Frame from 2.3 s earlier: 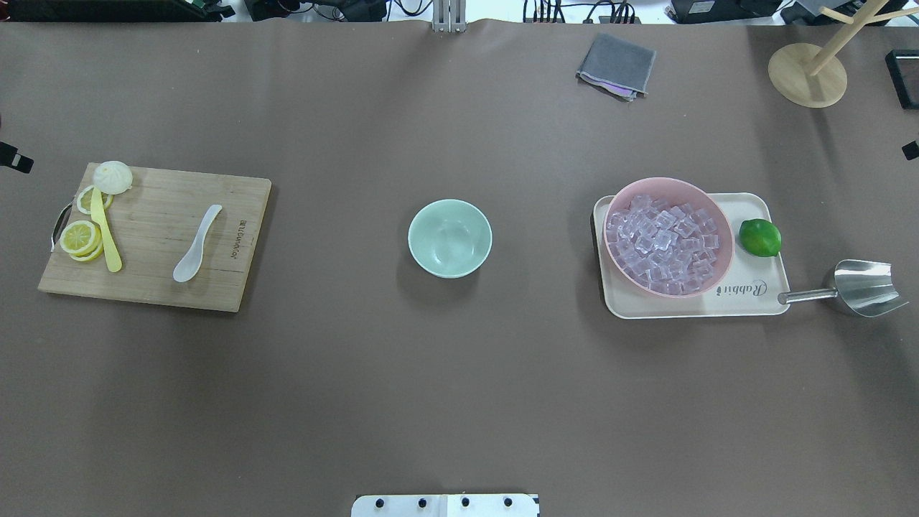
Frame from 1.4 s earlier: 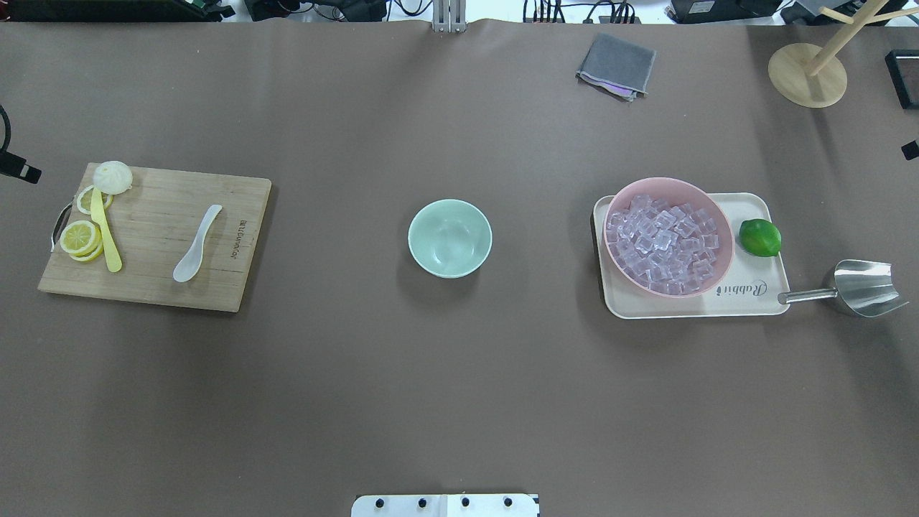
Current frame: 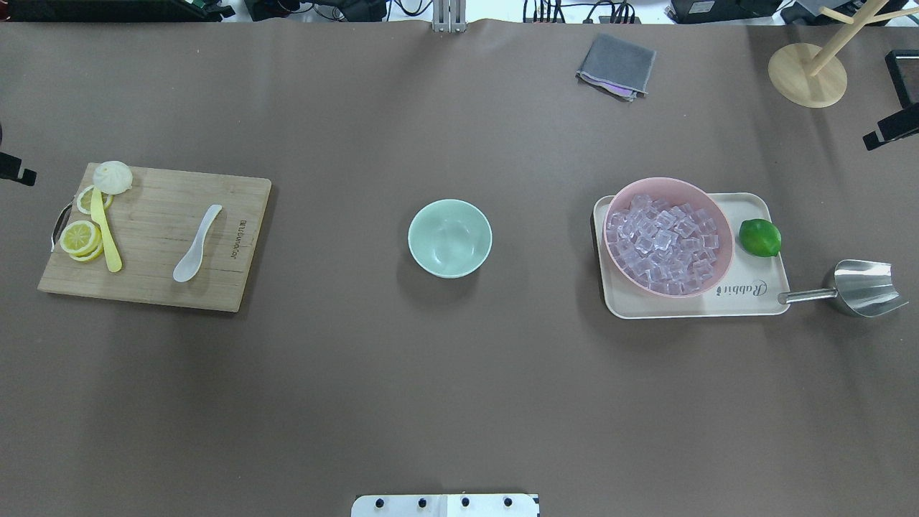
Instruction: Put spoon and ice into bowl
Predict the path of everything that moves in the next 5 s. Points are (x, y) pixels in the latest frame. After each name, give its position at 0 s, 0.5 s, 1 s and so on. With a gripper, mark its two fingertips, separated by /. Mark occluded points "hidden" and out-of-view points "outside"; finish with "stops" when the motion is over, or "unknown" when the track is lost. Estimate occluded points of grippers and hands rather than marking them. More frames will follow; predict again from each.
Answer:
clear ice cube: (659, 241) (659, 241) (659, 241) (659, 241) (659, 241) (659, 241) (659, 241) (659, 241) (634, 229) (594, 223) (495, 236)
robot's left gripper: outside/(37, 179) (104, 173)/(154, 175) (184, 201)/(231, 208) (196, 204)/(242, 213) stops
robot's right gripper: (872, 144)/outside (782, 153)/(835, 146) (678, 213)/(726, 204) (657, 244)/(693, 226) (654, 246)/(686, 226) (649, 242)/(676, 225) (655, 242)/(677, 228) (661, 241)/(673, 233) (656, 232)/(668, 225) (579, 221)/(592, 216) (474, 241)/(489, 238)

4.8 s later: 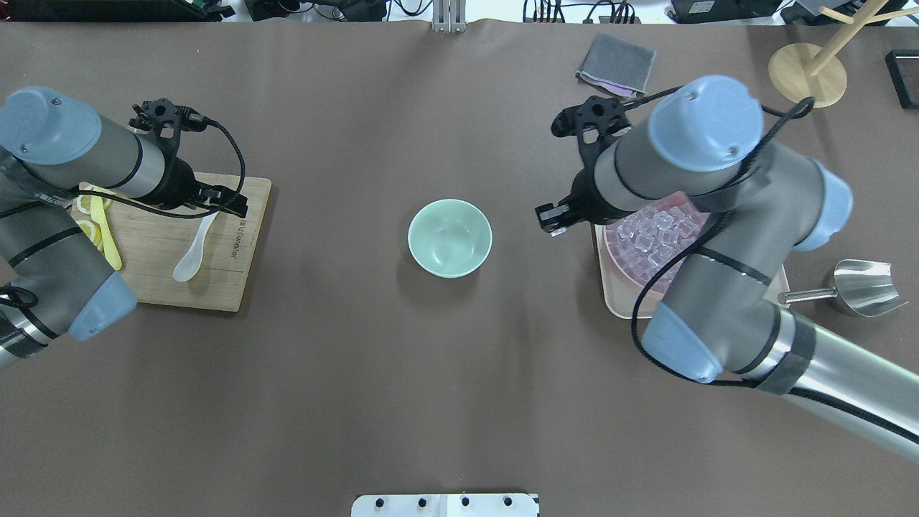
white ceramic spoon: (197, 246) (197, 246) (197, 246) (196, 248) (195, 251) (241, 235) (399, 230) (418, 230) (437, 230) (445, 230) (445, 230)
clear ice cube: (553, 228) (449, 241) hidden hidden (449, 243) (451, 240) stops
robot's left gripper: (197, 205)/(242, 213) (194, 207)/(239, 215) (193, 210)/(238, 218) (190, 218)/(227, 224) (206, 223)/(215, 225) (261, 200)/(270, 201) (395, 202)/(404, 202) (433, 204)/(446, 205) (364, 181)/(415, 185) (185, 115)/(238, 132) outside/(53, 133)
robot's right gripper: (513, 232)/(527, 229) (454, 250)/(468, 248) (442, 252)/(458, 250) (431, 233)/(482, 230) (433, 227)/(489, 224) (514, 196)/(568, 193) (654, 161)/(705, 154) (695, 163)/(745, 155) (726, 143)/(777, 134) (810, 119)/(859, 109) (897, 108)/outside

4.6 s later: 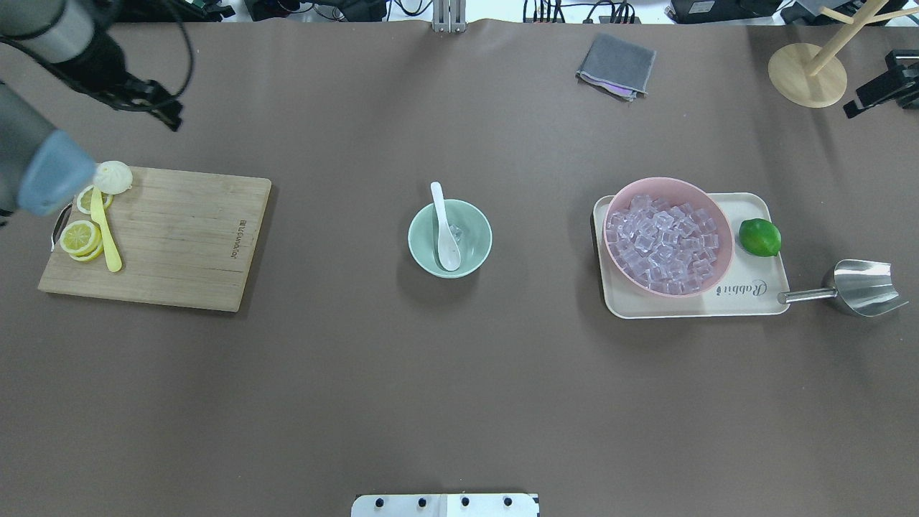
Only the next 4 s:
robot's left gripper: (124, 107)/(177, 127) outside/(35, 135) outside/(27, 134) outside/(14, 147) outside stops
robot's right gripper: (844, 114)/(891, 103) (905, 105)/outside outside outside outside (908, 96)/outside (907, 99)/outside (918, 113)/outside outside

